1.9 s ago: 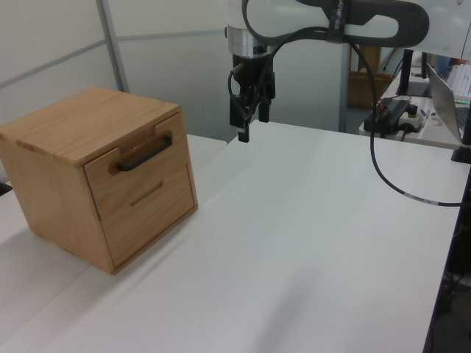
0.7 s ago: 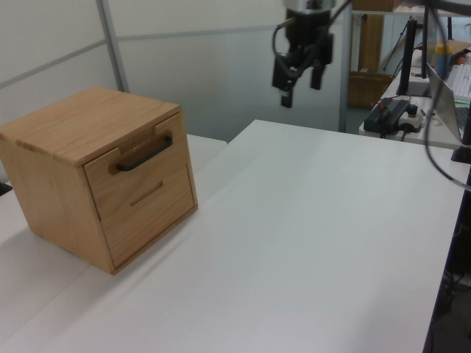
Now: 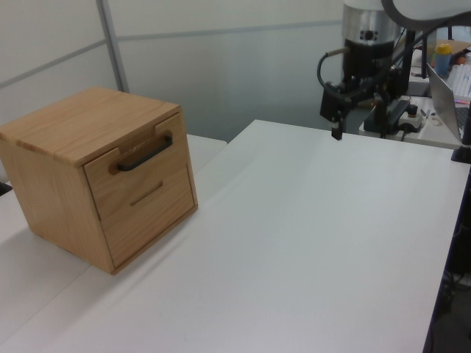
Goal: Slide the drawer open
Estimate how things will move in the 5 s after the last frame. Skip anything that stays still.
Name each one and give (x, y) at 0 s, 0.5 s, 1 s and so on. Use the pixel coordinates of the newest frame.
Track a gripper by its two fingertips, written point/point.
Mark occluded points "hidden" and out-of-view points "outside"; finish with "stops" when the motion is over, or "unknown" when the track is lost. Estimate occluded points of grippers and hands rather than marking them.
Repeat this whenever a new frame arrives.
wooden drawer with black handle: (137, 165) (137, 165) (137, 165) (137, 165) (137, 165) (137, 165) (137, 165) (139, 166) (145, 169) (153, 173) (165, 178)
gripper: (377, 124)/(338, 138) (359, 141)/(312, 141) (298, 149)/(258, 133) (234, 153)/(203, 126) (190, 152)/(164, 124) (172, 159)/(148, 132) (167, 165)/(150, 148) (158, 156)/(153, 151) (164, 158)/(158, 153) (189, 162)/(182, 158) (220, 170)/(213, 168)

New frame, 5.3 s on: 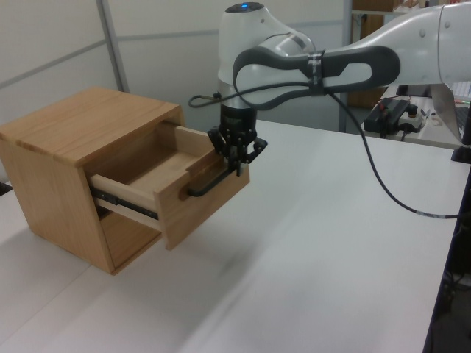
gripper: (239, 174)/(232, 172) (253, 175)/(245, 174) (250, 166)/(242, 164) (256, 147)/(227, 139) (262, 124)/(221, 118) (266, 124)/(230, 132) (266, 124)/(246, 141) (277, 127)/(264, 148) (281, 124)/(264, 145) (287, 121)/(266, 141) (287, 121)/(266, 141)

